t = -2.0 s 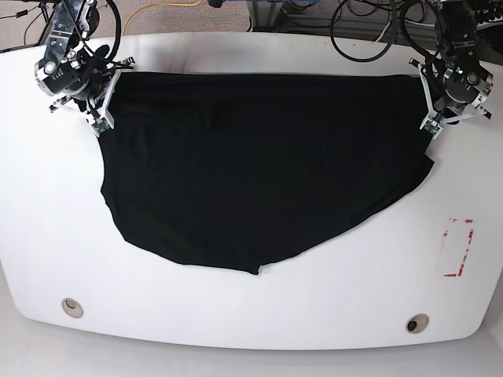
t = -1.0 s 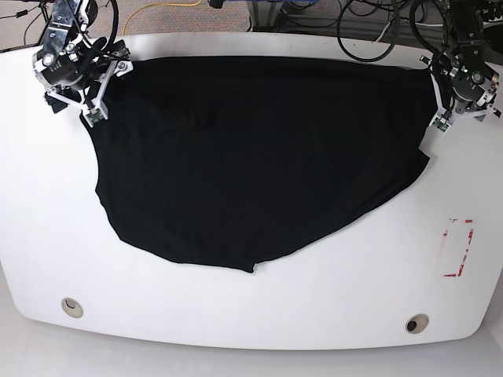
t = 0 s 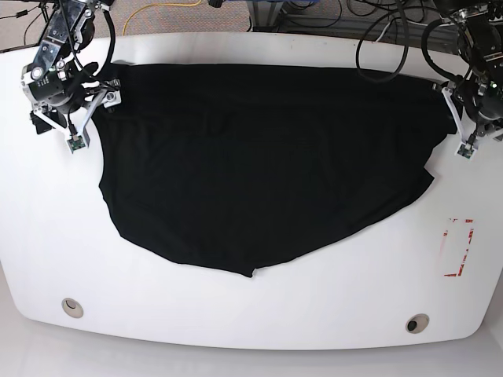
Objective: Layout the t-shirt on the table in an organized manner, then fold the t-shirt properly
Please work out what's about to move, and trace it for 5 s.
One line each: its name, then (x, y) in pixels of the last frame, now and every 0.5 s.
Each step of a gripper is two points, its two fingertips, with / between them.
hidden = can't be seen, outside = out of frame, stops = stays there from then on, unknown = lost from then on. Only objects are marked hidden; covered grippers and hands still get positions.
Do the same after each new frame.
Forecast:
black t-shirt: (259, 159) (259, 159) (259, 159) (259, 159) (259, 159) (259, 160) (265, 160) (271, 160) (277, 163) (282, 165) (284, 163)
robot's left gripper: (473, 133)/(450, 121) (474, 129)/(451, 119) (476, 175)/(452, 171) (462, 192)/(440, 191) (430, 188)/(411, 189) (416, 197)/(409, 197) (418, 207)/(417, 207) (436, 229)/(435, 228) (445, 252)/(444, 252) (450, 263)/(445, 261) (468, 282)/(445, 269)
robot's right gripper: (112, 113)/(68, 126) (118, 112)/(74, 124) (150, 129)/(110, 143) (159, 132)/(122, 147) (158, 126)/(122, 141) (158, 126)/(122, 141) (163, 128)/(128, 142) (170, 131)/(152, 139) stops

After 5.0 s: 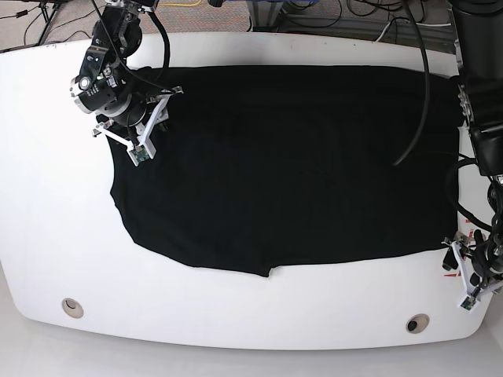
black t-shirt: (284, 163) (284, 163) (284, 163) (284, 163) (284, 163) (284, 161) (283, 152) (283, 144) (283, 142) (284, 144) (285, 146)
robot's left gripper: (468, 282)/(445, 269) (482, 255)/(457, 245) (438, 167)/(412, 155) (434, 123)/(409, 110) (433, 112)/(409, 100) (431, 99)/(408, 87) (427, 84)/(404, 72) (431, 82)/(408, 69) (434, 85)/(411, 72) stops
robot's right gripper: (167, 130)/(151, 137) (166, 133)/(149, 140) (165, 138)/(148, 145) (138, 125)/(100, 135) (139, 117)/(112, 124) (144, 107)/(119, 112) (141, 84)/(116, 91) (139, 92)/(112, 100) (130, 97)/(120, 100) (121, 113)/(120, 113) (119, 125)/(107, 128)

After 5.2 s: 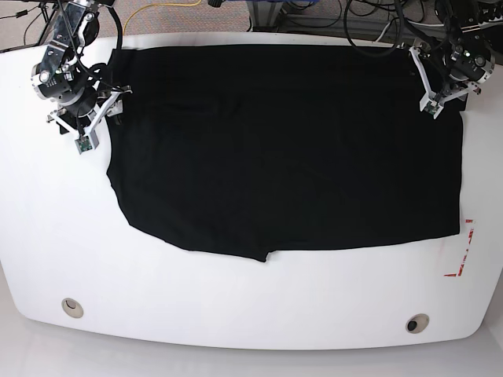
robot's left gripper: (434, 88)/(411, 75) (436, 120)/(412, 107) (447, 134)/(422, 121) (477, 126)/(454, 110) (486, 119)/(463, 103) (482, 108)/(461, 90) (494, 99)/(474, 81) (483, 112)/(460, 98) (479, 148)/(453, 138) (477, 209)/(451, 201) (466, 251)/(441, 246)
robot's right gripper: (122, 124)/(96, 131) (121, 136)/(94, 144) (136, 141)/(109, 151) (136, 141)/(109, 151) (135, 145)/(108, 154) (150, 139)/(123, 148) (162, 112)/(136, 120) (135, 101)/(108, 108) (131, 132)/(104, 139) (126, 189)/(99, 194) (138, 230)/(114, 233)

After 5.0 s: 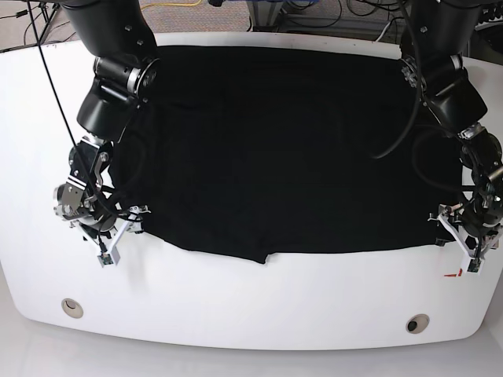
black t-shirt: (286, 149) (286, 149) (286, 149) (286, 149) (286, 149) (284, 148) (282, 146) (281, 145) (281, 145) stops
robot's left gripper: (466, 251)/(441, 246) (468, 251)/(444, 248) (475, 250)/(452, 247) (477, 248)/(455, 249) (481, 235)/(461, 242) (481, 227)/(461, 234) (455, 224)/(435, 229) (447, 227)/(426, 231) (435, 231)/(417, 235) (424, 231)/(423, 231) (423, 230)/(421, 230)
robot's right gripper: (138, 230)/(114, 233) (146, 237)/(124, 237) (163, 232)/(142, 230) (163, 227)/(158, 227) (162, 225)/(160, 225) (160, 222)/(158, 222) (151, 216)/(149, 216) (150, 213)/(149, 213) (151, 213)/(149, 213) (150, 213)/(148, 213) (132, 215)/(130, 215)

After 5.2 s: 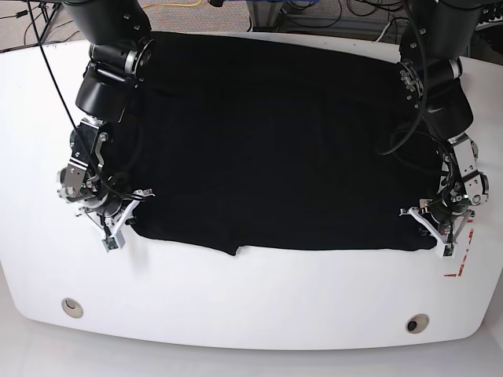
black t-shirt: (277, 144) (277, 139) (277, 134) (276, 127) (275, 115) (273, 101) (270, 95) (268, 87) (262, 87) (258, 86) (257, 85)
robot's left gripper: (423, 235)/(421, 235) (429, 233)/(428, 233) (438, 230)/(437, 230) (446, 220)/(444, 220) (444, 190)/(443, 190) (440, 161)/(438, 160) (436, 140)/(434, 139) (438, 127)/(436, 126) (449, 134)/(426, 122) (456, 142)/(433, 129) (454, 151)/(430, 138)
robot's right gripper: (134, 221)/(132, 222) (129, 222)/(127, 223) (120, 217)/(118, 218) (101, 200)/(98, 201) (105, 161)/(103, 162) (101, 136)/(98, 137) (100, 119)/(97, 119) (113, 98)/(81, 109) (94, 109)/(60, 116) (100, 102)/(66, 109) (120, 93)/(87, 101)

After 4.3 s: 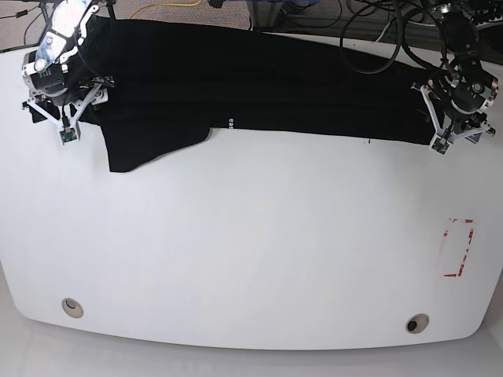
black t-shirt: (258, 86) (257, 85) (257, 85) (256, 84) (254, 92) (252, 112) (251, 132) (254, 130) stops
robot's left gripper: (452, 139)/(429, 126) (457, 147)/(433, 134) (455, 152)/(431, 139) (435, 155)/(410, 143) (411, 120)/(405, 118) (413, 116)/(409, 115) (411, 146)/(408, 145) (428, 153)/(413, 148) (443, 176)/(419, 168) (444, 186)/(420, 177) (445, 186)/(421, 177)
robot's right gripper: (93, 109)/(59, 116) (107, 87)/(73, 95) (134, 104)/(101, 112) (130, 114)/(104, 121) (109, 97)/(107, 97) (119, 104)/(117, 104) (110, 140)/(108, 140) (98, 147)/(76, 149) (100, 183)/(71, 184) (134, 202)/(108, 202) (155, 207)/(130, 209)

